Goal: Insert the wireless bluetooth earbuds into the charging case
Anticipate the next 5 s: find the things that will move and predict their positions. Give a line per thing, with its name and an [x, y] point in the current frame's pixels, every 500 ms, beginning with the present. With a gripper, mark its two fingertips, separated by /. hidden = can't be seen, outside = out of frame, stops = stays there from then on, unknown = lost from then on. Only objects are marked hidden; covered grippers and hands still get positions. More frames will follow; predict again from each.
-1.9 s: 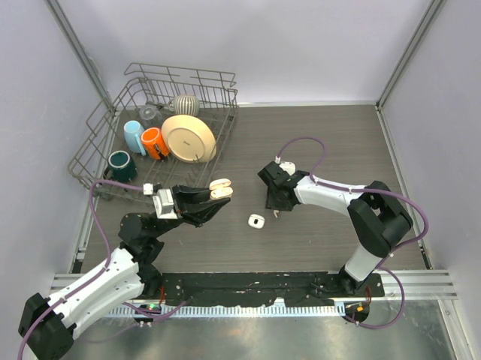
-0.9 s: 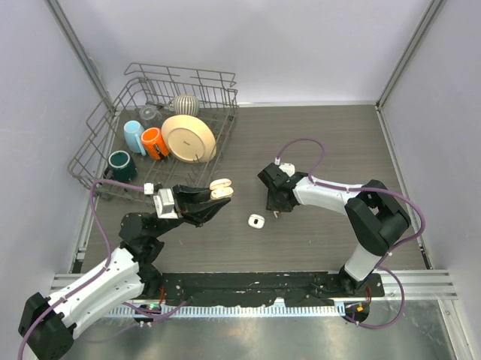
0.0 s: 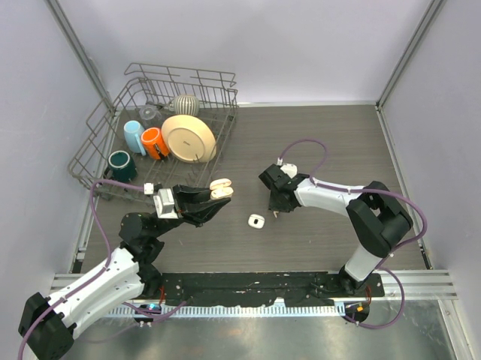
beige earbud: [276, 214] [275, 214] [273, 202] [272, 189] [258, 178] [232, 175] hidden hidden hidden hidden hidden
robot's right gripper: [275, 209]/[280, 209] [273, 208]/[280, 209] [276, 209]/[280, 210] [273, 182]/[277, 183] [260, 169]/[264, 169] [233, 169]/[237, 168] [217, 178]/[221, 176] [216, 180]/[220, 178] [218, 178]/[222, 176] [217, 180]/[222, 178] [219, 182]/[224, 181]

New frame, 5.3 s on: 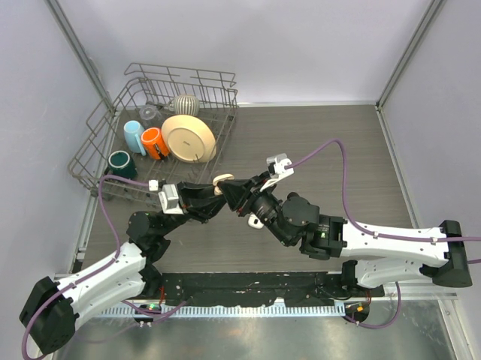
beige charging case: [224, 184] [222, 182] [226, 189] [230, 194] [232, 196] [231, 197] [231, 196] [239, 187] [259, 195] [275, 212] [284, 224]
robot's left gripper: [228, 184]/[232, 191] [228, 183]/[231, 190] [229, 185]/[232, 193] [237, 196]/[238, 204] [237, 197]/[238, 205] [237, 196]/[238, 204] [237, 194]/[238, 202] [239, 189]/[241, 196] [257, 195]/[261, 197] [279, 217]/[284, 219] [283, 227]/[288, 228]
robot's right gripper: [220, 183]/[224, 181] [212, 185]/[227, 179] [232, 167]/[255, 160] [236, 160]/[259, 158] [228, 177]/[250, 173] [228, 182]/[248, 176] [226, 186]/[245, 179] [260, 172]/[283, 173] [292, 168]/[316, 177] [311, 169]/[332, 181] [315, 168]/[335, 180]

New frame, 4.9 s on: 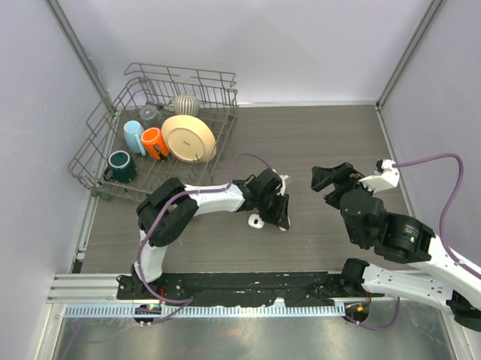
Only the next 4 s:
robot's left gripper: [283, 227]/[288, 227] [282, 225]/[290, 227] [272, 221]/[287, 225] [266, 194]/[287, 201] [241, 183]/[266, 193] [220, 176]/[246, 185] [204, 170]/[230, 174] [196, 170]/[222, 169] [191, 171]/[217, 171]
robot's right gripper: [314, 168]/[334, 180] [317, 168]/[337, 180] [317, 169]/[337, 181] [316, 171]/[337, 183] [296, 166]/[326, 175] [311, 162]/[338, 173] [339, 163]/[364, 178] [350, 172]/[375, 186] [347, 166]/[372, 180]

